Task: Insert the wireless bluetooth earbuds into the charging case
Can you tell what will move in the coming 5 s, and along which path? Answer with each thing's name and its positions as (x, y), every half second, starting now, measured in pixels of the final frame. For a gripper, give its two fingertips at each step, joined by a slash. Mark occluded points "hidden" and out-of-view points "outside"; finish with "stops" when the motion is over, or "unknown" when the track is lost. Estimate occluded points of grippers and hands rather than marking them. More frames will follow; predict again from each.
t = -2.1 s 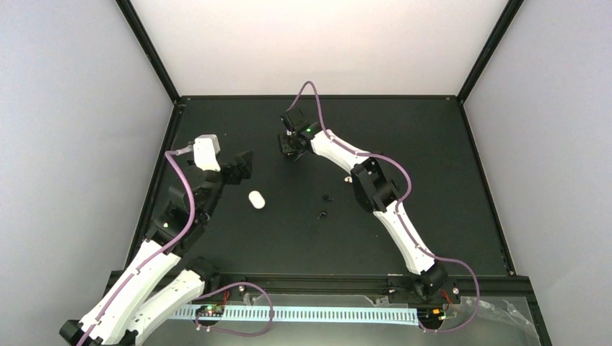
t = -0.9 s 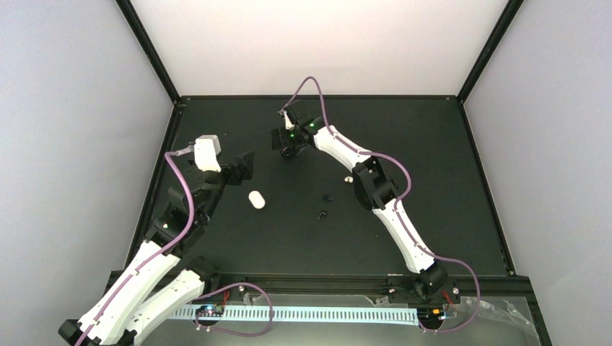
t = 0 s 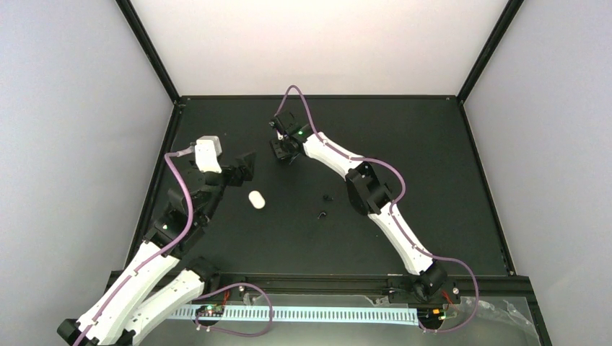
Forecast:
black charging case with gold trim: (288, 152) (295, 160) (322, 177) (326, 184) (325, 184) (324, 184) (324, 184) (324, 186) (323, 186) (325, 187) (327, 191)
left gripper: (255, 152)/(254, 159) (255, 152)/(254, 159) (255, 152)/(254, 159) (257, 153)/(255, 160) (259, 153)/(257, 160) (260, 153)/(258, 160) (260, 153)/(259, 160) (260, 153)/(259, 160) (260, 153)/(259, 160) (260, 153)/(259, 160) (268, 156)/(266, 163)
right gripper: (282, 149)/(289, 162) (291, 157)/(297, 169) (319, 173)/(321, 187) (323, 179)/(324, 193) (321, 176)/(323, 192) (314, 172)/(319, 188) (313, 174)/(319, 188) (318, 182)/(326, 196) (318, 184)/(326, 196) (319, 184)/(326, 197) (322, 187)/(329, 201)

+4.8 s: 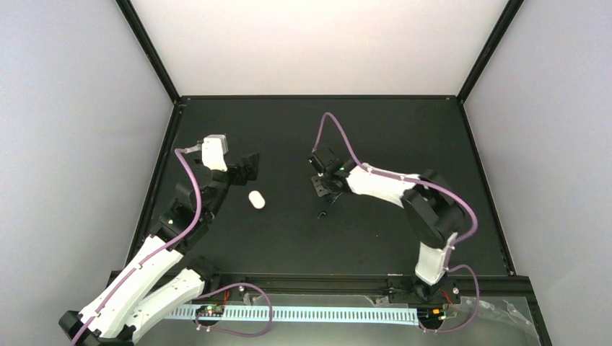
black charging case with gold trim: (328, 189) (326, 194) hidden hidden hidden hidden hidden (313, 188) (309, 198) (310, 205) (312, 206)
left gripper: (260, 153)/(259, 160) (283, 163)/(281, 169) (308, 190)/(306, 195) (322, 196)/(320, 203) (328, 197)/(326, 204) (330, 198)/(328, 205) (325, 190)/(322, 199) (321, 187)/(317, 198) (317, 197)/(312, 207) (317, 204)/(312, 214) (318, 205)/(313, 216)
right gripper: (323, 186)/(331, 200) (321, 188)/(325, 202) (322, 200)/(324, 214) (319, 203)/(320, 217) (317, 202)/(318, 216) (317, 202)/(317, 216) (319, 200)/(316, 218) (323, 196)/(315, 219) (331, 184)/(318, 216) (328, 187)/(317, 216) (321, 196)/(314, 216)

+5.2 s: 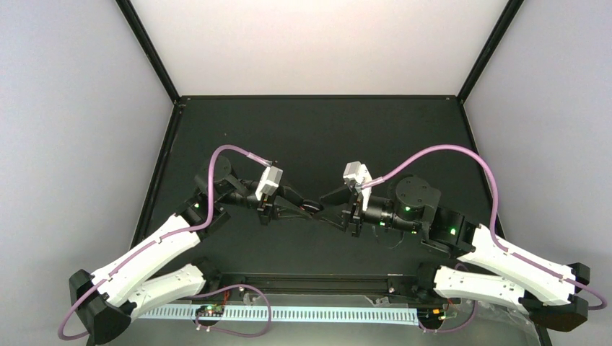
black charging case with gold trim: (312, 205) (310, 203) (311, 202) (313, 201) (315, 199) (315, 198) (313, 199) (312, 201) (310, 200) (308, 201) (299, 201)
left gripper: (318, 205)/(313, 216) (317, 203)/(312, 214) (317, 202)/(312, 213) (318, 200)/(314, 212) (320, 199)/(315, 211) (320, 198)/(316, 210) (319, 199)/(314, 210) (318, 200)/(313, 211) (315, 200)/(310, 211) (313, 202)/(307, 213) (304, 204)/(298, 214)
right gripper: (318, 198)/(314, 216) (317, 202)/(314, 211) (317, 200)/(315, 210) (319, 199)/(317, 209) (321, 198)/(319, 208) (321, 197)/(319, 207) (325, 190)/(318, 206) (331, 181)/(318, 206) (330, 180)/(317, 202) (342, 172)/(325, 192) (357, 170)/(338, 190)

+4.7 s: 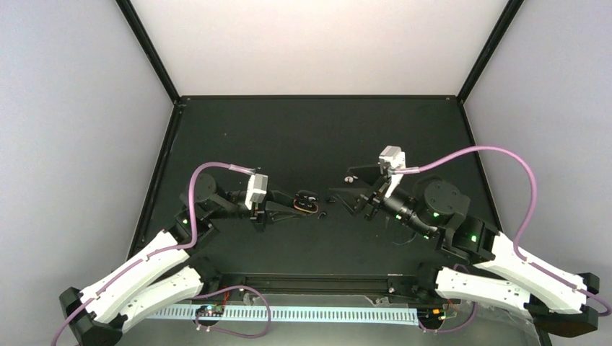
black charging case with gold trim: (306, 202) (298, 198) (296, 193) (291, 190) (289, 188) (291, 187) (290, 187) (290, 186) (288, 187) (283, 187) (281, 188)
left gripper: (311, 204)/(305, 214) (303, 201)/(298, 212) (302, 196)/(298, 207) (298, 193)/(294, 204) (296, 191)/(293, 203) (297, 191)/(295, 202) (297, 190)/(294, 201) (296, 190)/(294, 201) (294, 191)/(291, 201) (290, 191)/(288, 202) (287, 192)/(285, 202)
right gripper: (347, 169)/(329, 189) (355, 180)/(340, 196) (350, 200)/(346, 209) (335, 214)/(333, 223) (329, 225)/(327, 235) (330, 222)/(331, 237) (324, 216)/(326, 231) (321, 211)/(325, 225) (320, 207)/(324, 222) stops

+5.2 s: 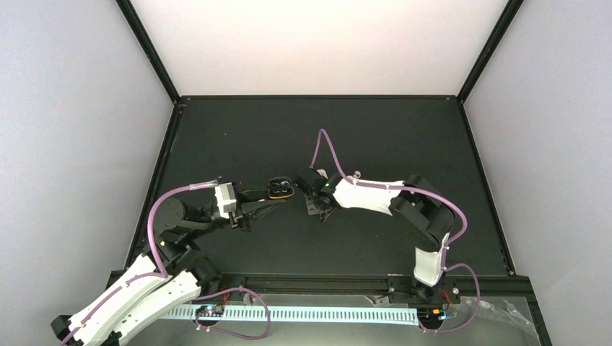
black charging case with gold trim: (280, 188) (280, 188) (280, 188) (280, 188) (282, 185) (292, 172) (302, 162) (308, 154) (298, 161) (285, 164) (274, 171)
black earbud A: (323, 215) (323, 215) (322, 216) (324, 217) hidden hidden hidden (346, 155) (288, 218) (245, 256) (231, 258)
left gripper: (287, 192)/(285, 202) (287, 192)/(285, 202) (287, 192)/(285, 202) (287, 192)/(285, 202) (289, 188)/(287, 198) (299, 176)/(297, 186) (309, 165)/(308, 175) (314, 158)/(313, 168) (306, 163)/(304, 174) (292, 166)/(292, 176) (281, 172)/(281, 183)
right gripper: (316, 209)/(323, 222) (316, 210)/(322, 221) (317, 212)/(321, 221) (321, 214)/(325, 223) (332, 207)/(336, 218) (345, 183)/(348, 191) (354, 160)/(354, 167) (349, 145)/(345, 154) (351, 148)/(344, 156) (346, 165)/(340, 171) (332, 188)/(332, 196)

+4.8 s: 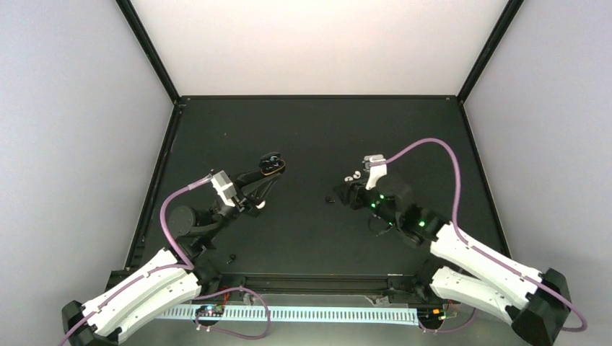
black charging case with gold trim: (273, 164) (275, 181) (271, 186) (272, 186) (272, 187) stops
left gripper: (280, 165)/(280, 176) (282, 182)/(281, 193) (277, 187)/(276, 198) (278, 188)/(277, 199) (278, 189)/(277, 200) stops
right gripper: (337, 186)/(335, 193) (326, 189)/(327, 202) (322, 193)/(328, 206) (322, 194)/(329, 207) (323, 199)/(331, 213) (323, 199)/(333, 212) (321, 202)/(330, 215) (317, 203)/(326, 216) stops

